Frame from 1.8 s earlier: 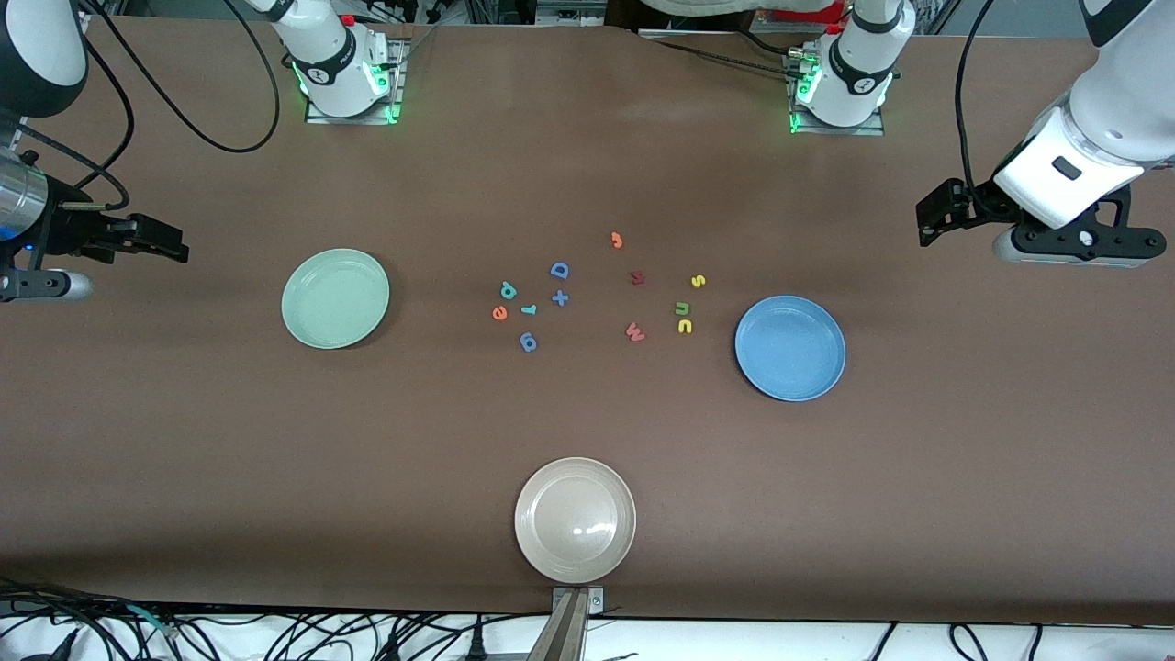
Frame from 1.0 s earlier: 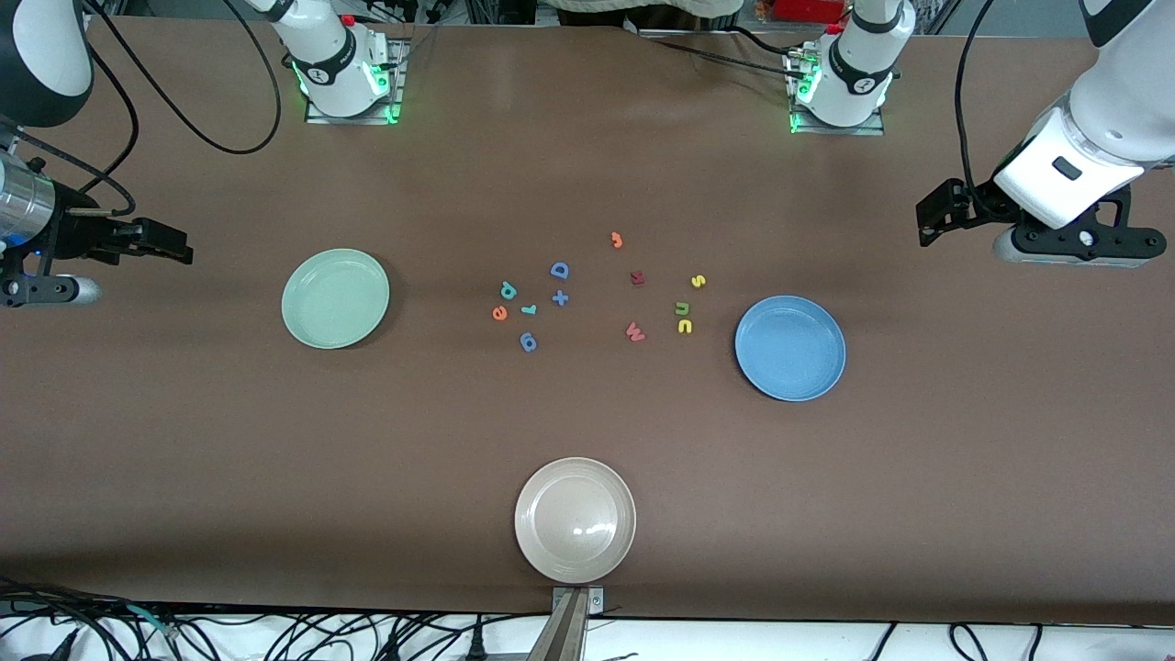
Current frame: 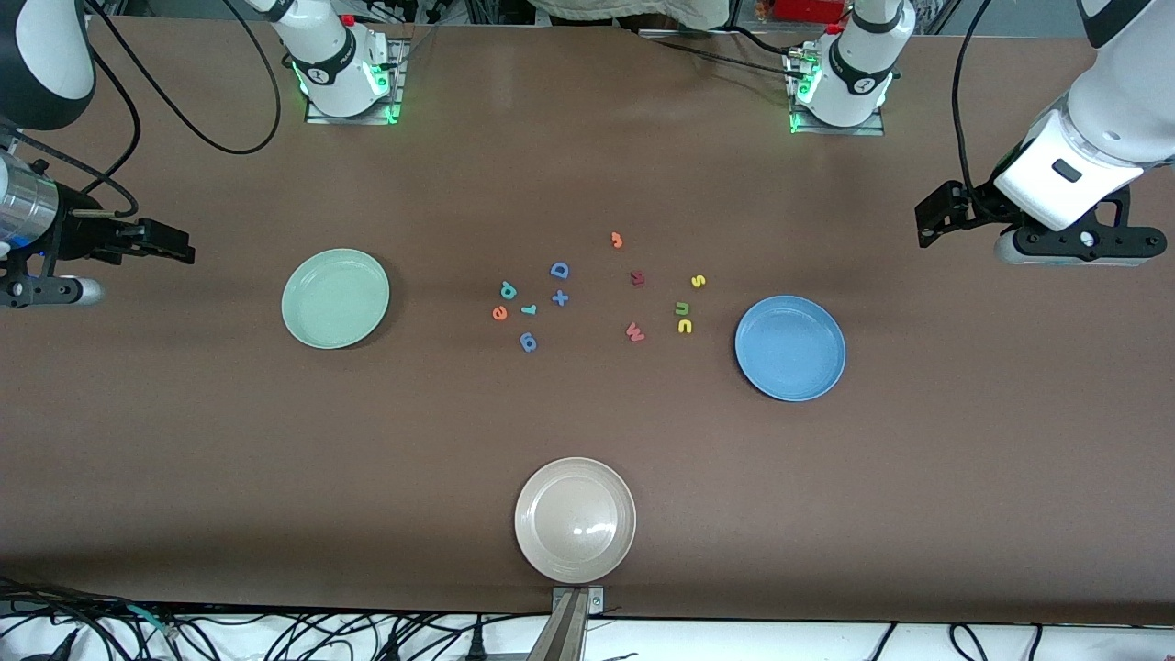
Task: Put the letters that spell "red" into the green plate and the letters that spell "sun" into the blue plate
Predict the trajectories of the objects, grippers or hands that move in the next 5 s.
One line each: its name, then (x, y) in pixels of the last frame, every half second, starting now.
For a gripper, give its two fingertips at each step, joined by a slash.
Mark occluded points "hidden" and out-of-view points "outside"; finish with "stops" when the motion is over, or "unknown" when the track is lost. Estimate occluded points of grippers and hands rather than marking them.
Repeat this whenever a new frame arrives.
robot's left gripper: (922, 240)/(998, 242) (922, 239)/(997, 241) (907, 235)/(980, 238) (797, 272)/(859, 283) (720, 313)/(774, 317) (670, 315)/(719, 315) (664, 324)/(711, 324) (656, 322)/(700, 321) (666, 323)/(701, 324) (677, 326)/(690, 326) (697, 334)/(711, 333)
robot's right gripper: (125, 259)/(191, 258) (126, 259)/(191, 258) (175, 262)/(238, 267) (292, 264)/(350, 277) (401, 268)/(454, 288) (452, 271)/(498, 292) (466, 275)/(510, 291) (472, 276)/(511, 290) (483, 286)/(520, 298) (489, 289)/(517, 298) (494, 291)/(513, 297)

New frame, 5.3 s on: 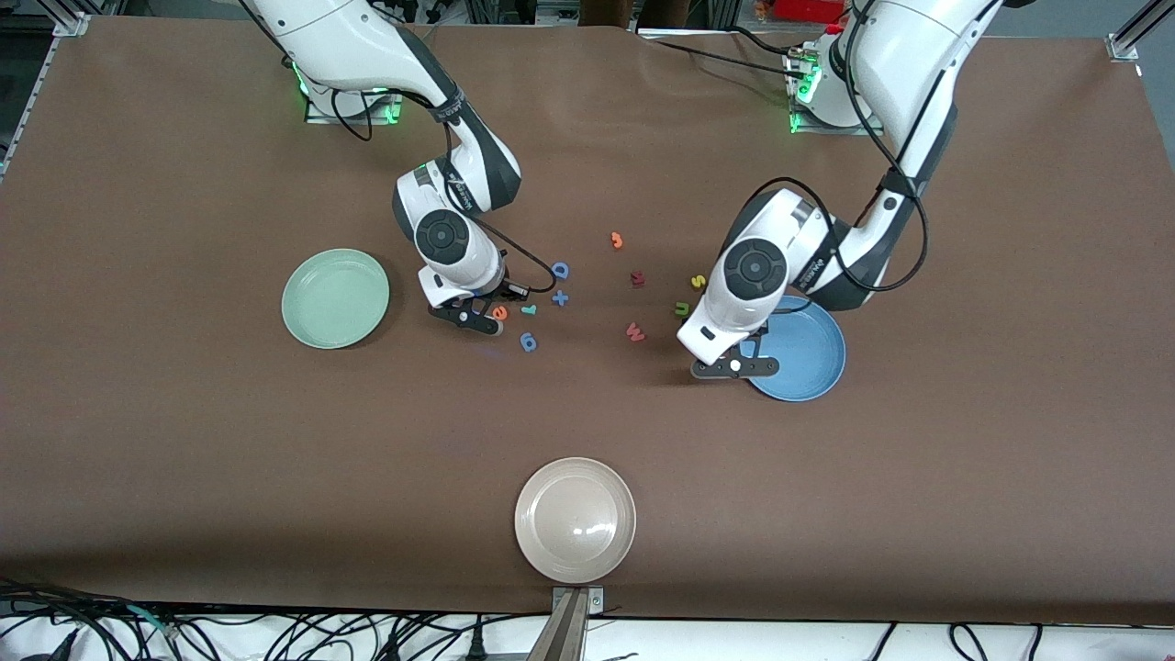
robot's left gripper: (710, 338)/(724, 338) (750, 351)/(764, 355) (761, 352)/(775, 356) (772, 354)/(785, 359) (769, 349)/(783, 354) (760, 343)/(803, 358) (781, 317)/(834, 332) (762, 308)/(816, 319) (745, 304)/(799, 309) (726, 310)/(779, 314) (705, 311)/(756, 313)
robot's right gripper: (497, 292)/(511, 297) (498, 292)/(511, 296) (493, 288)/(506, 292) (420, 281)/(434, 286) (292, 292)/(307, 294) (319, 303)/(333, 304) (324, 302)/(338, 304) (317, 301)/(343, 304) (316, 298)/(347, 302) (343, 294)/(392, 304) (417, 294)/(466, 307)

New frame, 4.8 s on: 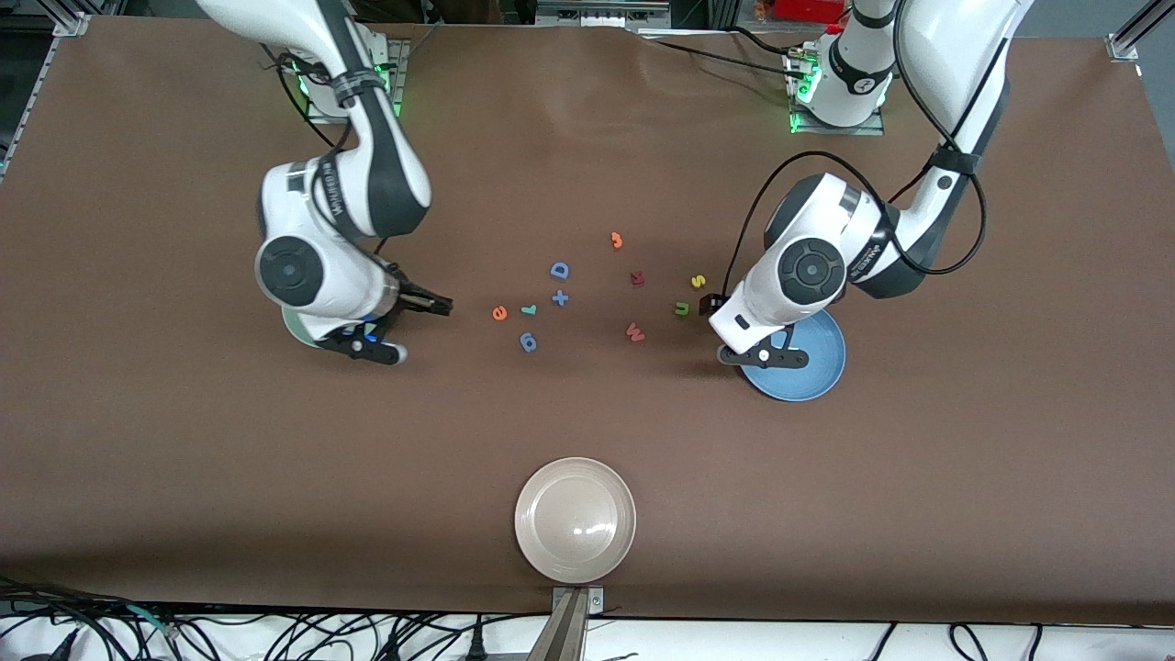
robot's left gripper: (714, 312)/(766, 316) (689, 310)/(738, 311) (658, 303)/(702, 302) (656, 304)/(696, 304) (667, 306)/(685, 306) (675, 305)/(688, 305) (715, 307)/(730, 307) (789, 340)/(805, 341) (803, 352)/(818, 352) (793, 352)/(831, 352) (790, 351)/(841, 350)
robot's right gripper: (388, 293)/(438, 305) (440, 300)/(486, 313) (461, 309)/(504, 323) (473, 308)/(513, 323) (478, 309)/(514, 322) (488, 314)/(509, 321) (493, 315)/(506, 320) (471, 312)/(484, 317) (387, 300)/(401, 304) (335, 287)/(349, 290) (344, 287)/(358, 290)

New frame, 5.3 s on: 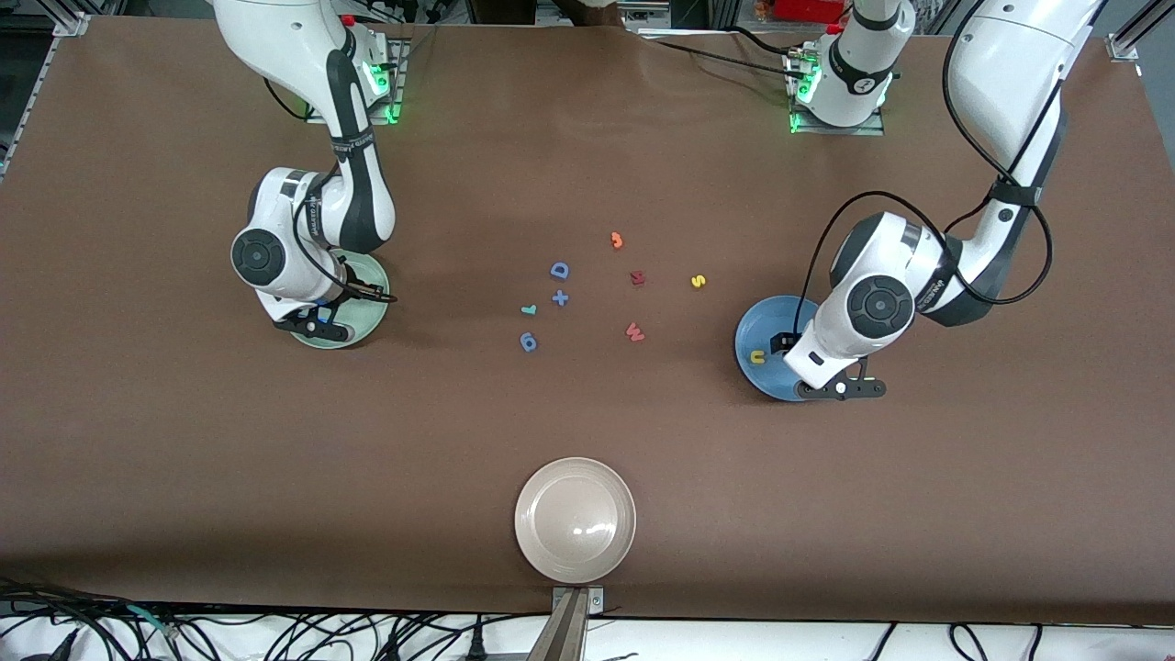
yellow letter s: (698, 281) (698, 281) hidden hidden hidden hidden hidden hidden hidden (758, 340) (758, 340)
robot's left gripper: (784, 349)/(836, 348) (757, 339)/(807, 333) (710, 308)/(758, 301) (680, 291)/(725, 284) (674, 282)/(712, 277) (681, 281)/(701, 278) (697, 282)/(711, 280) (753, 307)/(768, 307) (761, 330)/(785, 331) (765, 336)/(817, 336) (800, 313)/(865, 310)
robot's right gripper: (356, 292)/(370, 295) (351, 294)/(373, 299) (348, 292)/(390, 301) (380, 289)/(423, 304) (464, 281)/(503, 304) (500, 287)/(530, 318) (524, 288)/(544, 324) (524, 290)/(540, 322) (530, 298)/(539, 316) (532, 302)/(536, 309) (512, 302)/(516, 310)

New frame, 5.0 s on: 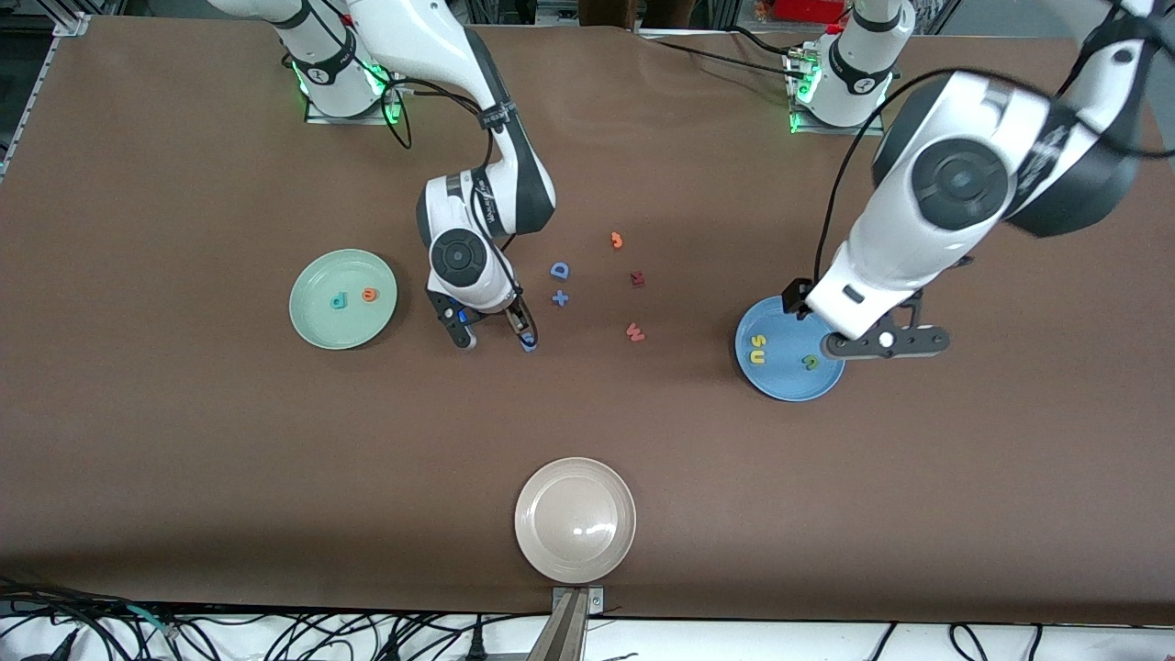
robot's left gripper: (800, 311)/(866, 308) (872, 282)/(947, 291) (922, 245)/(994, 259) (920, 224)/(992, 236) stops
robot's right gripper: (510, 302)/(515, 310) (447, 288)/(453, 296) (352, 275)/(360, 281) (331, 269)/(339, 274) (335, 264)/(343, 269) (351, 270)/(359, 274) (352, 272)/(359, 276) (344, 269)/(362, 279) (317, 267)/(356, 289) (301, 262)/(342, 285) (277, 254)/(319, 278)

